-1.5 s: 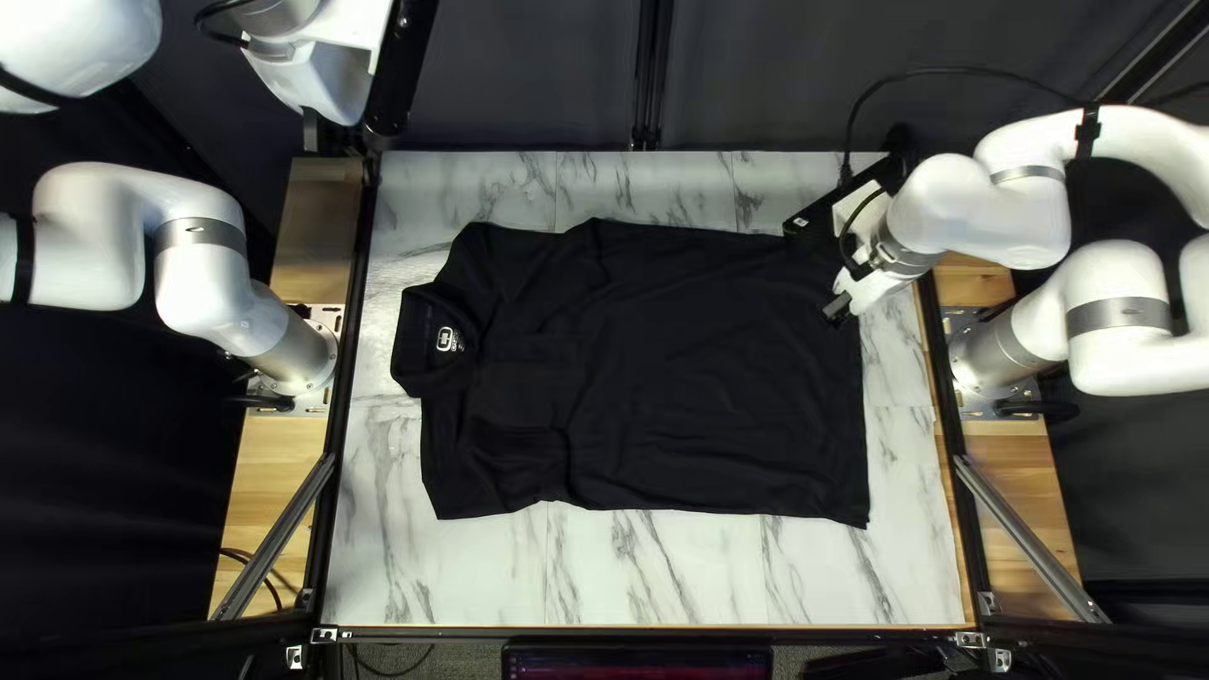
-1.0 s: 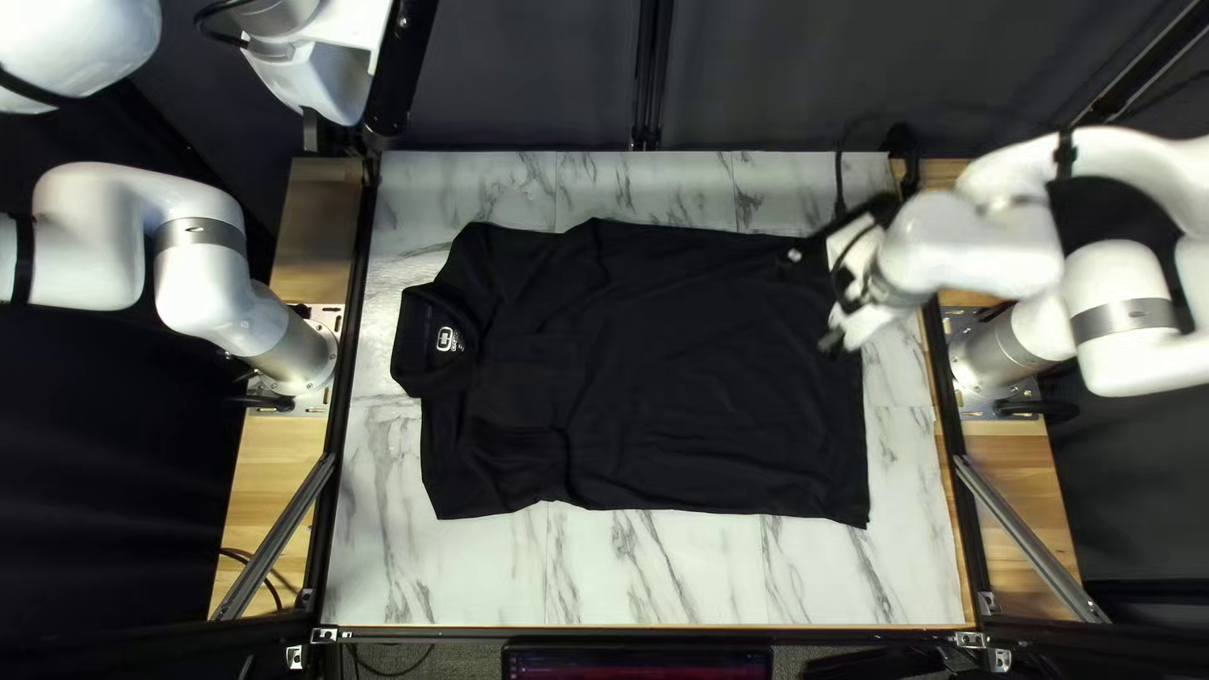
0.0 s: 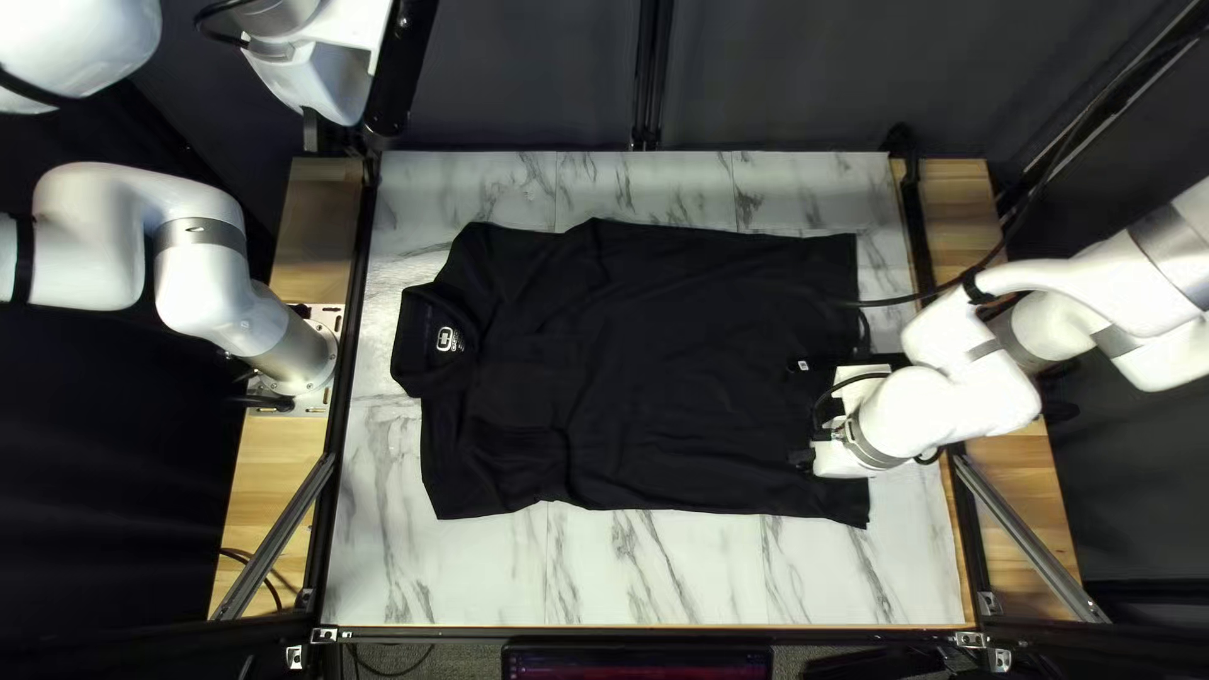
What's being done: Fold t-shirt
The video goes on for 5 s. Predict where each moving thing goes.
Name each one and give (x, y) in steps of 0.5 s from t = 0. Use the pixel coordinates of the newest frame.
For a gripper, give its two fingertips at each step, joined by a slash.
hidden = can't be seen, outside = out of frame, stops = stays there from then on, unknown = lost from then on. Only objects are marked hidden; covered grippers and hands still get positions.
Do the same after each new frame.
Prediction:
right gripper: (788, 459)/(801, 467) (806, 474)/(813, 470) (824, 489)/(825, 474) (882, 532)/(875, 504) (858, 514)/(858, 491) (829, 491)/(834, 473) (821, 493)/(827, 496) (815, 493)/(821, 510) stops

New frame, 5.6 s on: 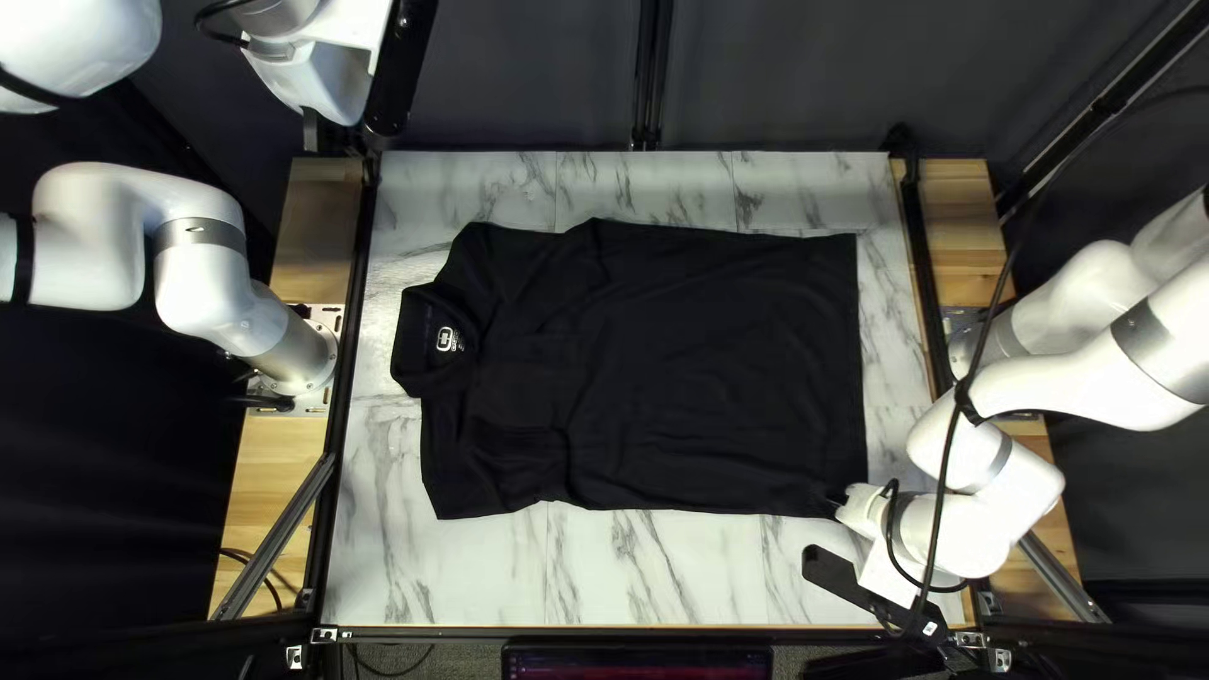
black polo t-shirt: (638, 370) (638, 370) (638, 370) (638, 370) (638, 370) (638, 370) (638, 370) (641, 372) (647, 376) (653, 381) (659, 387)
right gripper: (822, 499)/(824, 506) (817, 497)/(819, 504) (812, 495)/(814, 502) (821, 498)/(823, 505) (824, 492)/(826, 509) (824, 489)/(826, 510) (822, 496)/(824, 507) (824, 500)/(826, 508) (834, 506)/(835, 514) (845, 514)/(846, 522) (857, 523)/(857, 530)

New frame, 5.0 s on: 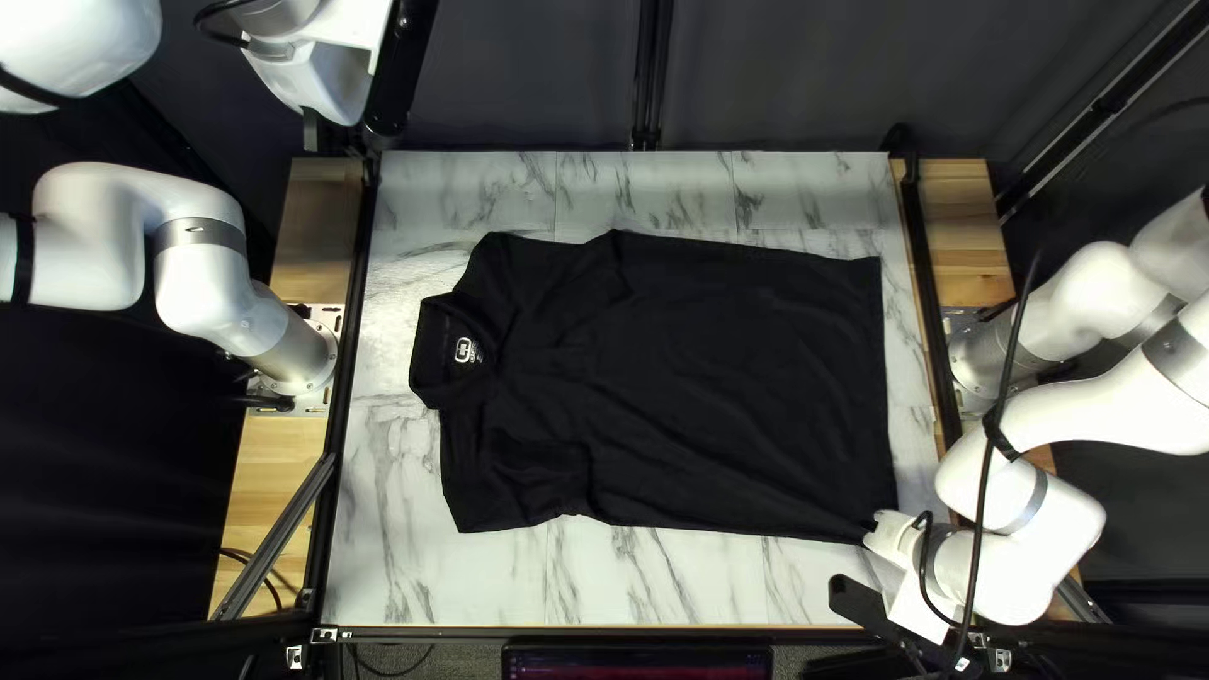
right gripper: (858, 523)/(858, 531) (862, 514)/(857, 530) (835, 442)/(838, 462) (828, 298)/(833, 319) (836, 254)/(841, 277) (924, 174)/(931, 197) (929, 181)/(929, 204) (940, 205)/(951, 232) (976, 224)/(975, 264) stops

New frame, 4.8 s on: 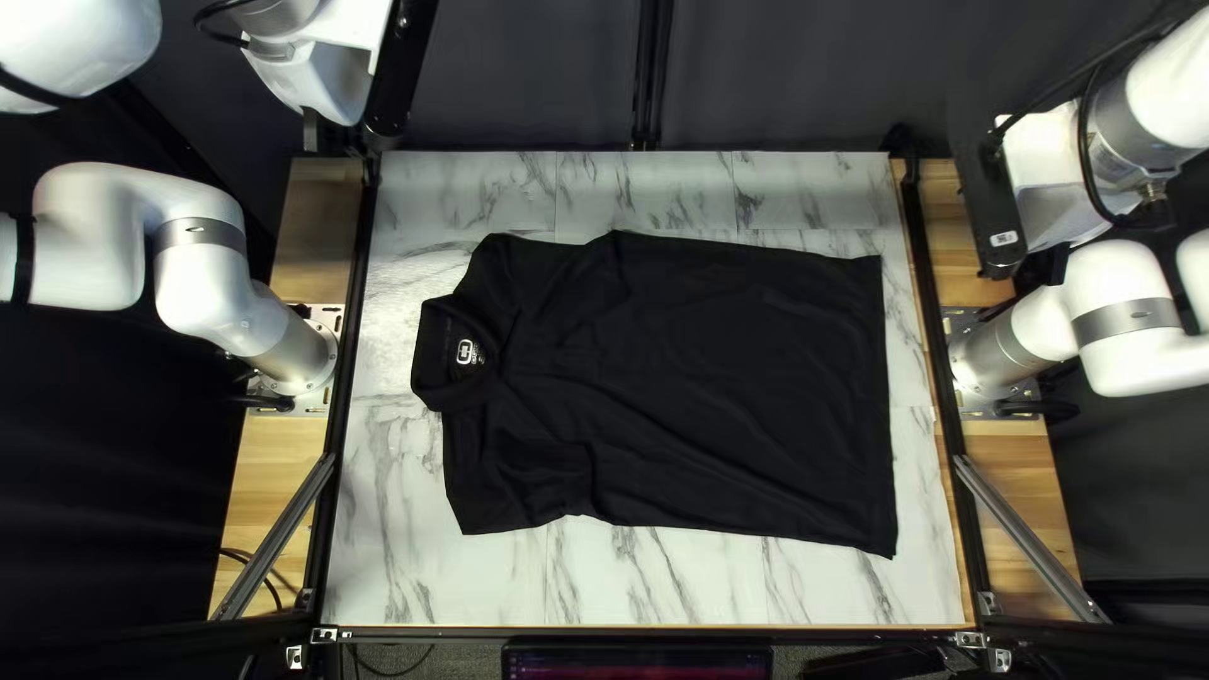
left gripper: (310, 153)/(359, 155) (314, 156)/(363, 158) (368, 196)/(408, 199) (422, 236)/(454, 240) (457, 259)/(485, 263) (473, 264)/(498, 266) (480, 255)/(487, 257) (474, 235)/(482, 237) (474, 223)/(482, 225) (466, 241)/(490, 243) (440, 303)/(469, 304)

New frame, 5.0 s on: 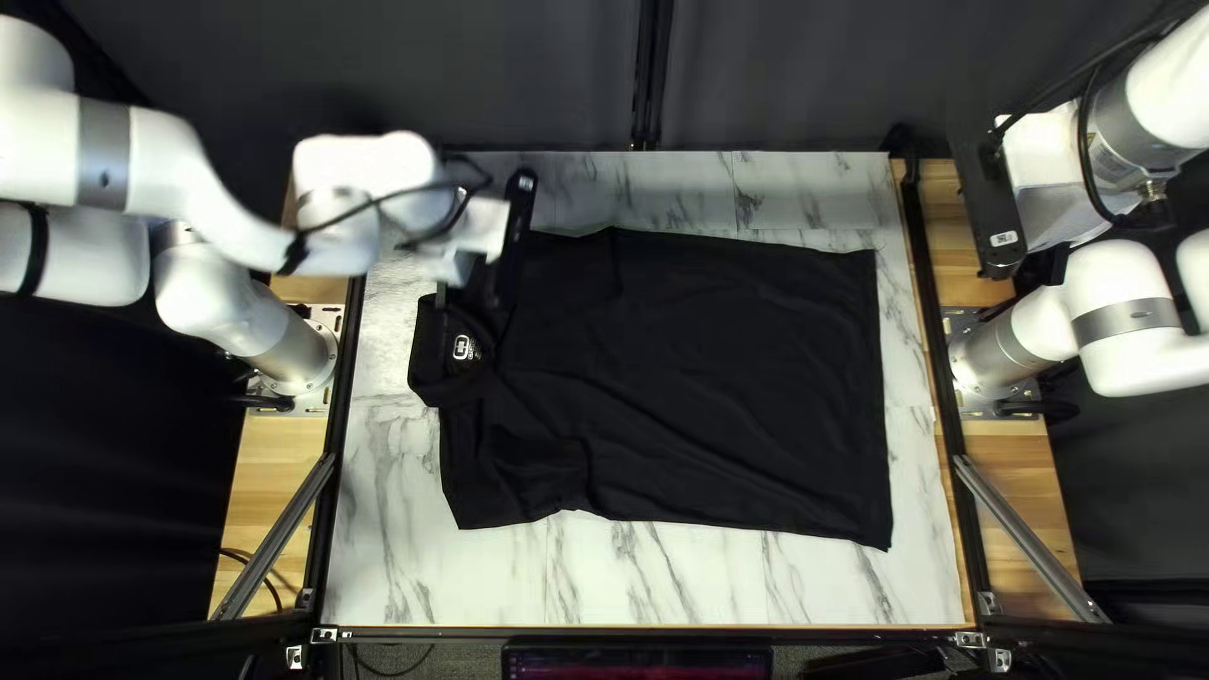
left gripper: (438, 308)/(467, 310) (419, 430)/(448, 430) (418, 458)/(448, 455) (436, 466)/(462, 466) (464, 457)/(488, 463) (480, 480)/(502, 492) (474, 493)/(495, 506) (474, 490)/(494, 503) (475, 486)/(493, 500) (483, 467)/(502, 482) (504, 434)/(523, 450)

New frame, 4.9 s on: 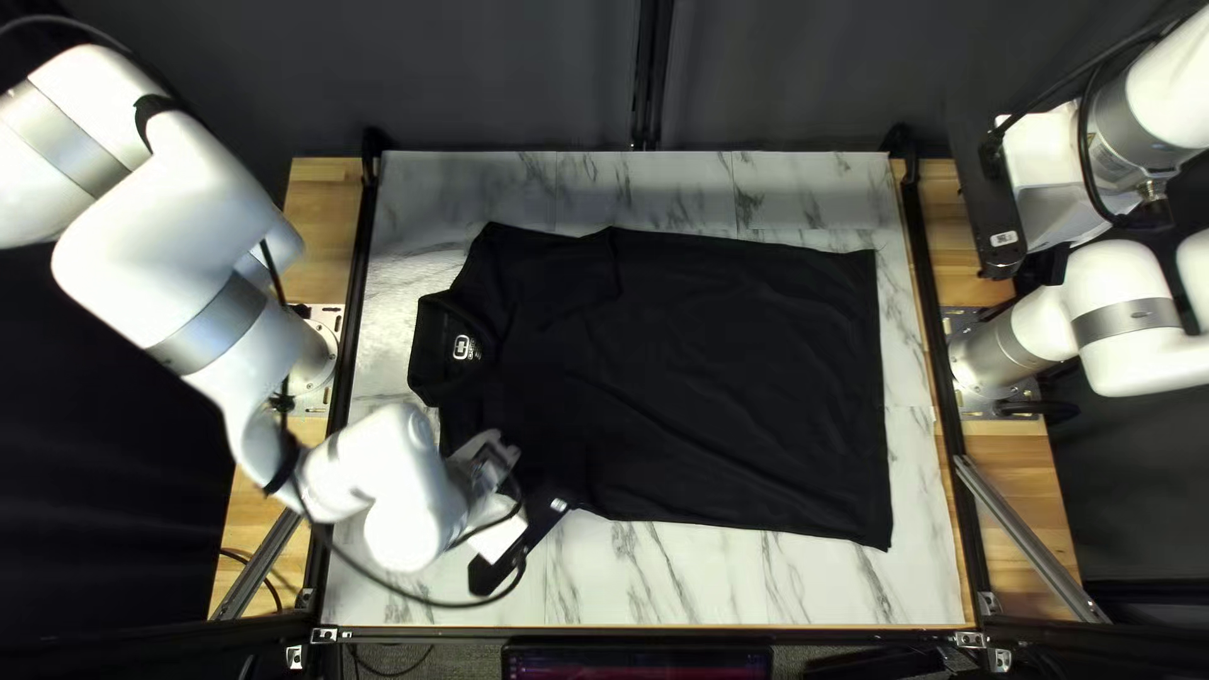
left gripper: (508, 433)/(527, 448) (492, 441)/(512, 456) (476, 449)/(496, 464) (466, 454)/(487, 469) stops

